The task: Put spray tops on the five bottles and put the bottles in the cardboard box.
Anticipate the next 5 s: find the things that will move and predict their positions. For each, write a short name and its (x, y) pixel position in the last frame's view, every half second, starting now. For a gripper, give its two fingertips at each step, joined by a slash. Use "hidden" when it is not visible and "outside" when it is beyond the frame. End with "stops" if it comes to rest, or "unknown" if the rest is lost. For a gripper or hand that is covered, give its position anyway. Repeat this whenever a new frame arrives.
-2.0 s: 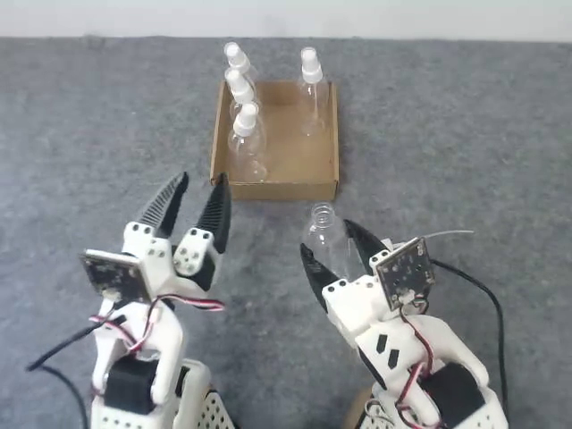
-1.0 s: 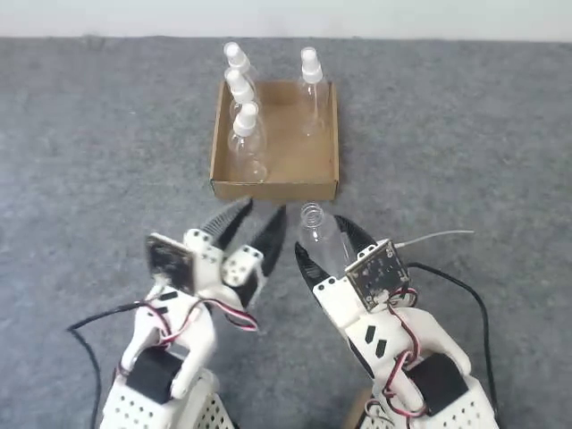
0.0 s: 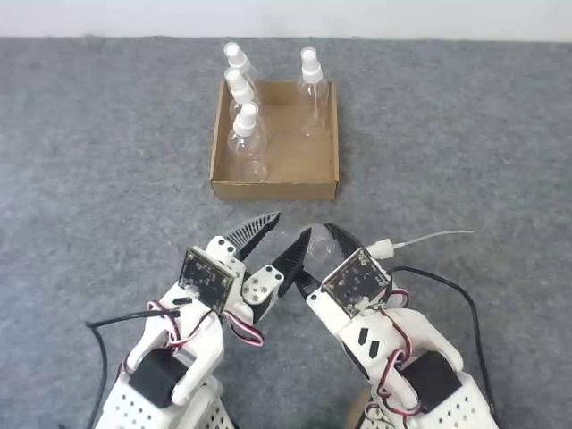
clear plastic bottle: (320, 248) (366, 218) (420, 205) (453, 197) (462, 197) (473, 198) stops
white spray top with tube: (395, 246) (395, 246) (395, 246) (395, 246) (395, 246) (395, 246) (395, 246) (393, 245) (391, 243) (389, 238) (388, 233)
left gripper: (280, 212)/(311, 228) (267, 206)/(299, 219) (277, 217)/(308, 232) (290, 224)/(320, 240) (320, 234)/(346, 254) (355, 246)/(373, 273) (365, 244)/(382, 271) (367, 246)/(383, 270) (368, 245)/(382, 266) (370, 243)/(385, 264) (372, 241)/(388, 262)
right gripper: (292, 264)/(325, 223) (341, 217)/(388, 197) (395, 198)/(447, 192) (429, 187)/(483, 189) (438, 186)/(492, 189) (450, 185)/(503, 190) stops

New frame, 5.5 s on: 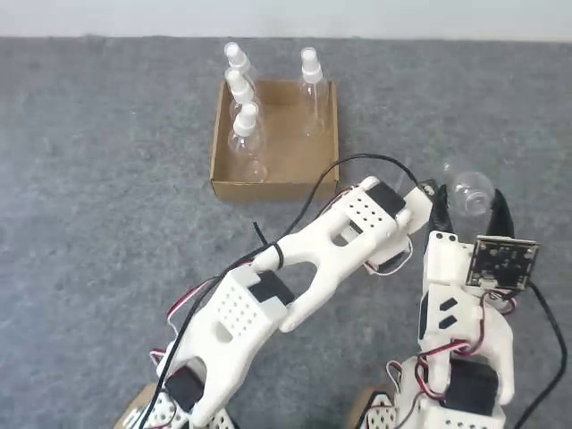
white spray top with tube: (387, 228) (388, 227) (388, 226) (389, 224) (389, 224) hidden hidden hidden (391, 207) (380, 195) (306, 158)
left gripper: (374, 240)/(391, 259) (354, 239)/(372, 259) (334, 239)/(353, 260) (315, 239)/(333, 260) (365, 250)/(390, 272) (379, 240)/(405, 258) (379, 237)/(400, 252) (379, 235)/(394, 245) (372, 221)/(387, 231) (358, 205)/(374, 215) (288, 175)/(313, 181)
right gripper: (444, 184)/(498, 189) (444, 184)/(498, 189) (444, 184)/(498, 189) (444, 184)/(498, 189) (444, 184)/(498, 189) (444, 184)/(498, 189) (444, 184)/(498, 189) (444, 184)/(498, 189) (456, 185)/(509, 192) stops

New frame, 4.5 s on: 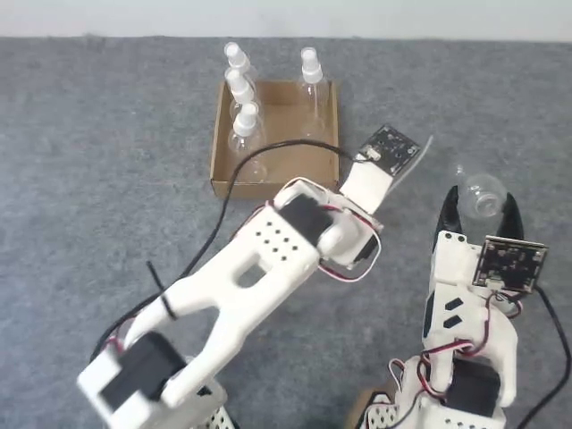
clear plastic bottle: (479, 199) (479, 199) (479, 199) (479, 199) (479, 199) (479, 199) (479, 199) (473, 198) (462, 197) (441, 197) (375, 213)
white spray top with tube: (380, 195) (306, 158) (228, 134) (149, 164) (118, 191) (104, 207) (115, 227) (124, 238) stops
left gripper: (358, 205)/(374, 215) (288, 175)/(313, 181) (216, 158)/(247, 157) (151, 187)/(176, 178) (129, 206)/(146, 190) (119, 218)/(131, 199) (115, 236)/(123, 216) (109, 248)/(117, 226) (104, 249)/(114, 226) (99, 249)/(111, 225) (95, 246)/(112, 224)
right gripper: (456, 185)/(509, 192) (456, 185)/(509, 192) (456, 185)/(509, 192) (456, 185)/(509, 192) (456, 185)/(509, 192) (456, 185)/(510, 192) (456, 185)/(510, 192) (449, 185)/(503, 190) (437, 184)/(491, 187) (415, 186)/(468, 185) (350, 211)/(395, 193)

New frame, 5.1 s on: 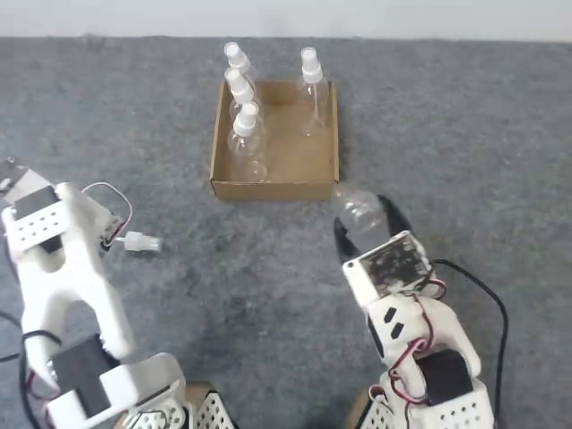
clear plastic bottle: (361, 217) (349, 223) stops
white spray top with tube: (124, 240) (124, 240) (124, 240) (124, 240) (124, 240) (125, 237) (128, 221) (127, 224) (127, 227) (130, 229) (134, 220)
left gripper: (95, 246)/(112, 223) (80, 236)/(104, 218) (73, 222)/(104, 220) (96, 223)/(117, 240) (118, 228)/(130, 257) (135, 233)/(143, 267) (139, 220)/(146, 254) (139, 209)/(147, 240) (147, 216)/(155, 246) (153, 220)/(161, 242) (153, 207)/(163, 226)
right gripper: (337, 217)/(380, 195) (324, 224)/(364, 199) stops

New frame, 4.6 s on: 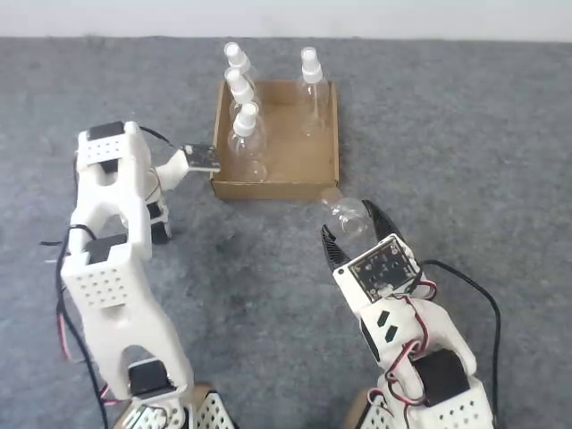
clear plastic bottle: (349, 223) (349, 223) (349, 223) (329, 248) hidden hidden hidden hidden hidden hidden hidden
white spray top with tube: (130, 230) (135, 218) (140, 207) hidden (164, 159) (208, 154) (249, 158) (267, 174) (282, 187) (286, 191) (291, 194)
left gripper: (154, 221)/(162, 240) (153, 204)/(163, 222) (153, 189)/(166, 206) (139, 157)/(161, 164) (152, 122)/(181, 122) (191, 114)/(222, 115) (230, 122)/(261, 123) (251, 137)/(281, 141) (268, 151)/(298, 156) (274, 153)/(304, 160) (280, 156)/(310, 163)
right gripper: (324, 224)/(364, 199) (324, 224)/(364, 199) (324, 224)/(364, 199) (305, 252)/(340, 223) (307, 265)/(343, 235) (303, 268)/(339, 238) (296, 276)/(328, 244) (291, 277)/(323, 244) stops

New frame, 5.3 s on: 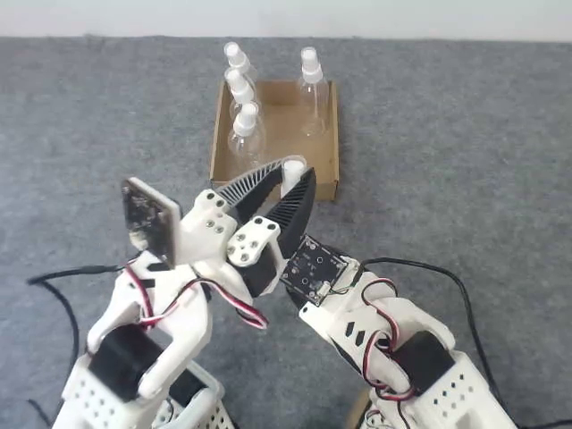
white spray top with tube: (294, 198) (290, 202) (287, 204) (285, 203) (280, 200) (280, 201) (295, 216) (311, 232) hidden hidden hidden
left gripper: (284, 160)/(314, 167) (280, 165)/(309, 173) (276, 169)/(305, 177) (275, 168)/(304, 175) (269, 166)/(297, 170) (269, 167)/(296, 172) (288, 185)/(315, 192) (307, 202)/(332, 213) (320, 215)/(344, 229) (328, 223)/(351, 240) (327, 224)/(351, 240)
right gripper: (288, 277)/(319, 244) (288, 278)/(319, 245) (288, 278)/(319, 245) (286, 277)/(318, 243) (280, 272)/(312, 237) (278, 271)/(309, 234) (290, 273)/(323, 238) (300, 273)/(334, 239) (306, 272)/(342, 238) (316, 269)/(352, 238) (315, 261)/(354, 231)

